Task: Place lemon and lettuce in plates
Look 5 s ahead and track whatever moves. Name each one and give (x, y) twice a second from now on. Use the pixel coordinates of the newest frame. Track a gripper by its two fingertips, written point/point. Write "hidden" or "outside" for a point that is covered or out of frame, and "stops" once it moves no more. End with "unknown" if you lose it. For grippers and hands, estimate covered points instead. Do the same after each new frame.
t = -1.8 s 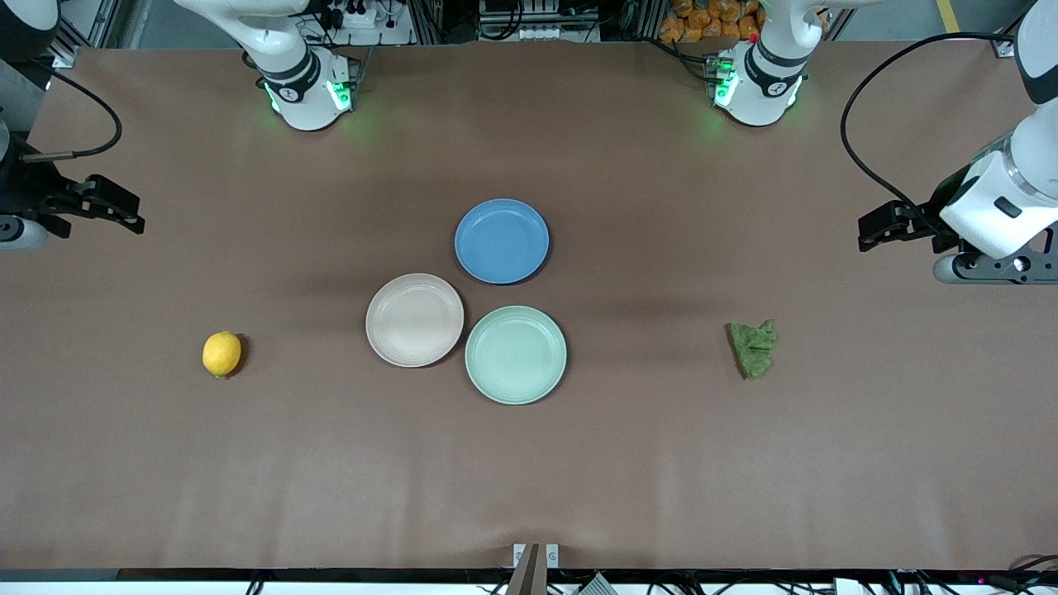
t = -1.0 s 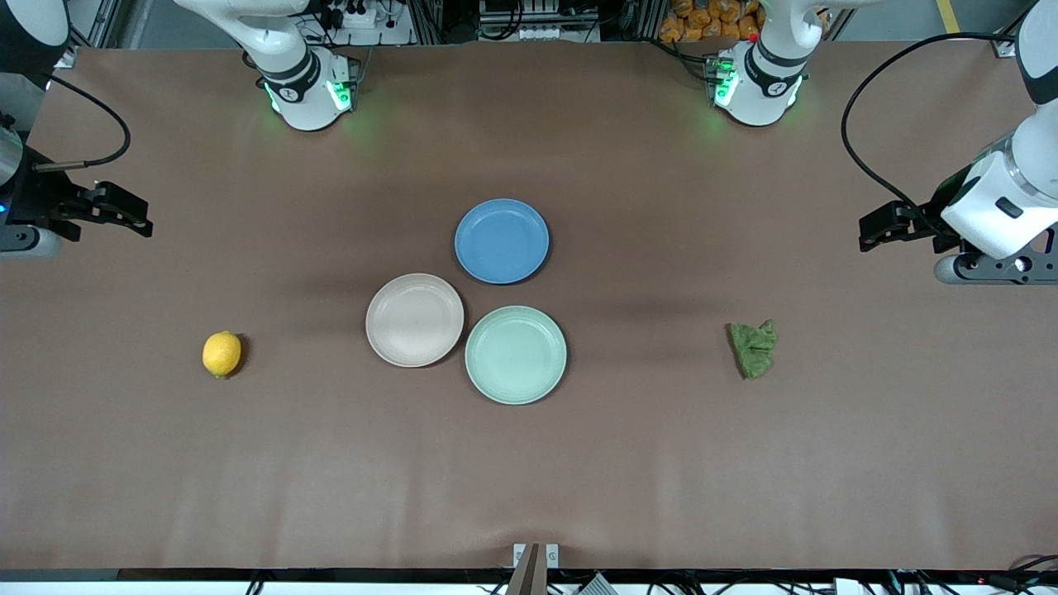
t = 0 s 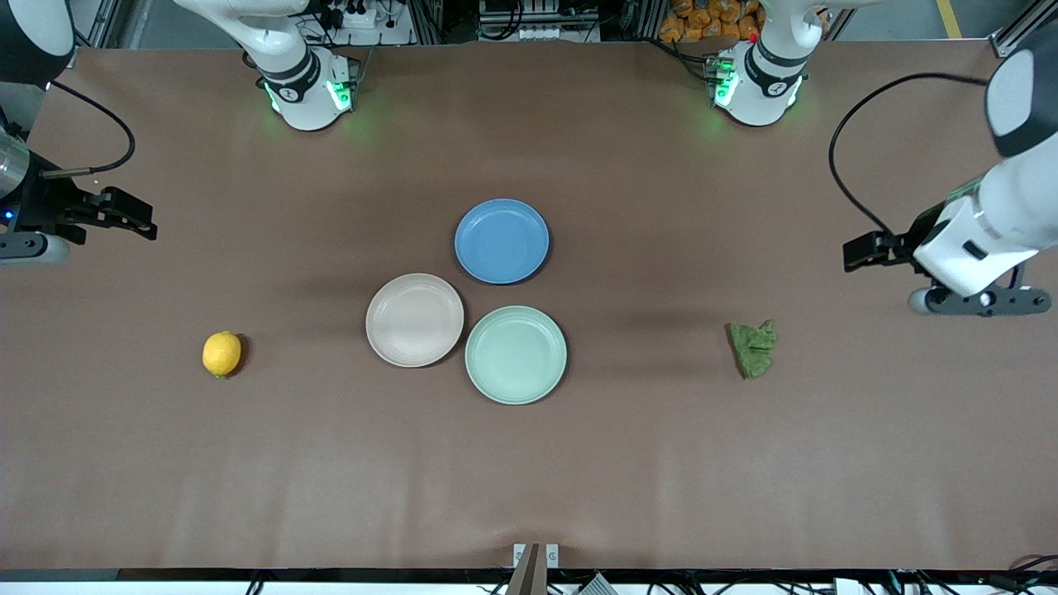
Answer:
green lettuce leaf: (754, 349) (754, 349) (754, 349) (754, 349) (754, 349) (754, 349) (755, 349) (753, 352) (755, 355) (742, 357) (700, 349)
robot's left gripper: (847, 268)/(910, 268) (827, 297)/(885, 297) (801, 325)/(853, 324) (776, 346)/(824, 344) (749, 359)/(794, 356) (738, 363)/(781, 360) (741, 365)/(773, 362) (754, 365)/(756, 365) (755, 371)/(757, 371) (751, 374)/(752, 374) (722, 376)/(723, 376)
robot's right gripper: (87, 238)/(152, 233) (74, 221)/(141, 216) (73, 219)/(140, 215) (74, 217)/(140, 213) (73, 217)/(140, 213) (60, 216)/(126, 212) (63, 229)/(125, 227) (85, 272)/(139, 274) (131, 307)/(178, 309) (167, 324)/(210, 330) (192, 334)/(233, 341)

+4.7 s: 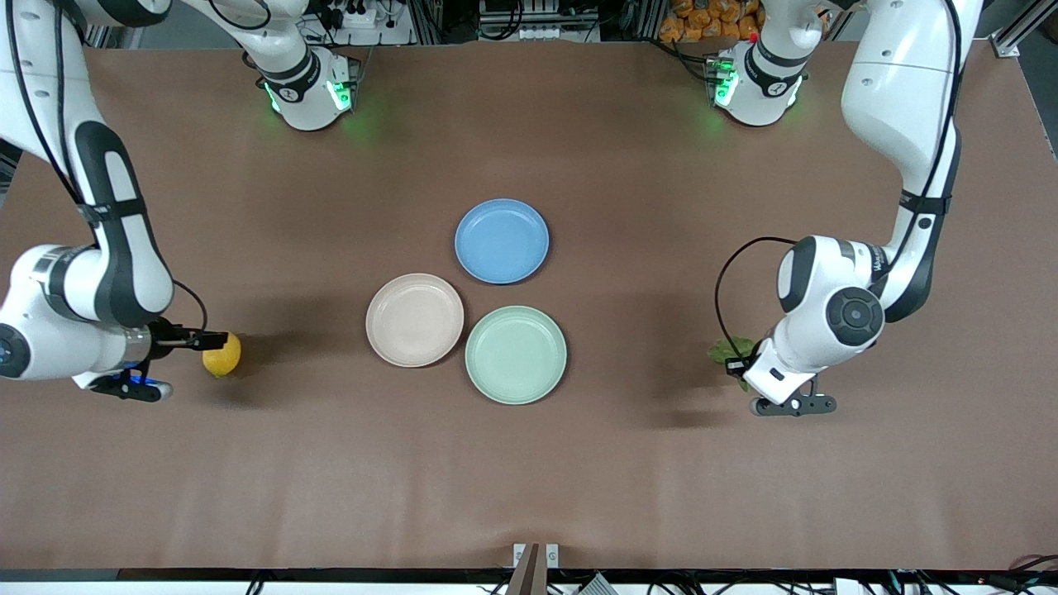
yellow lemon: (222, 354) (222, 354) (222, 354) (234, 351) (271, 344) (320, 341) (364, 338) (388, 330) (400, 321) stops
green lettuce leaf: (734, 359) (677, 343) (621, 327) (582, 325) (555, 337) (544, 340) (538, 347) (544, 363) stops
robot's left gripper: (744, 377)/(745, 377) (699, 368)/(700, 368) (635, 347)/(636, 347) (597, 343)/(599, 342) (570, 353)/(571, 352) (550, 354)/(551, 354) (547, 358)/(552, 355) (538, 365)/(570, 349) (539, 367)/(577, 349) (553, 360)/(594, 344) (586, 359)/(629, 346)
robot's right gripper: (180, 329)/(222, 336) (199, 334)/(239, 341) (214, 336)/(244, 342) (228, 334)/(255, 339) (267, 323)/(292, 333) (306, 319)/(329, 335) (367, 316)/(388, 336) (392, 309)/(411, 331) (383, 304)/(411, 336) (325, 315)/(358, 341) (272, 310)/(313, 326)

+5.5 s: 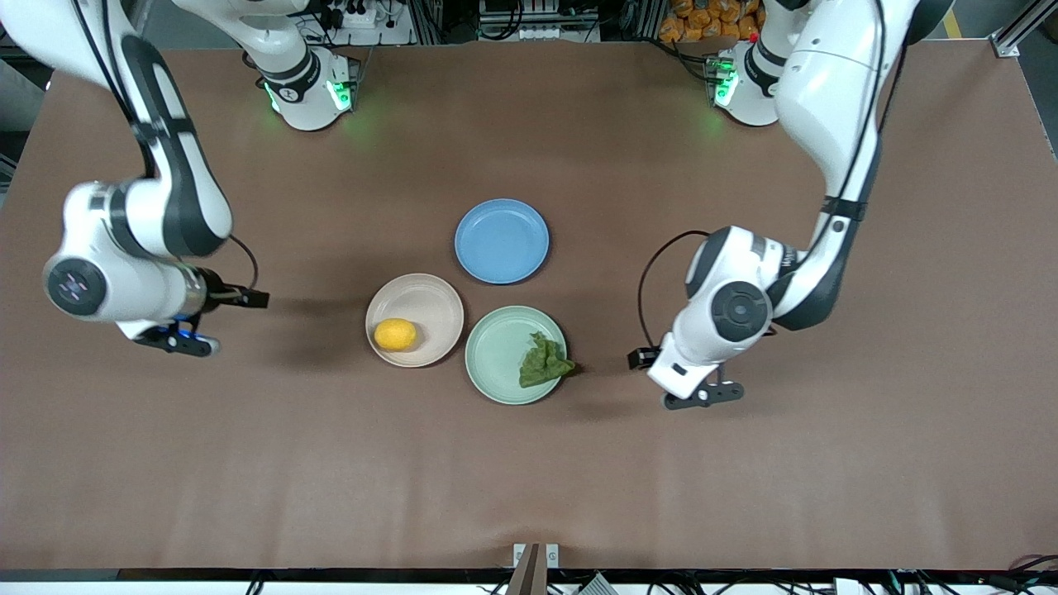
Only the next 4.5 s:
robot's left gripper: (639, 365)/(685, 358) (691, 362)/(740, 358) (731, 349)/(783, 347) (772, 321)/(828, 320) (828, 305)/(889, 303) (851, 281)/(915, 278) (870, 264)/(937, 260) (885, 248)/(955, 247) stops
robot's right gripper: (218, 287)/(264, 297) (148, 252)/(202, 255) (95, 248)/(158, 249) (40, 210)/(104, 208) (53, 214)/(116, 210) (86, 215)/(152, 214) stops

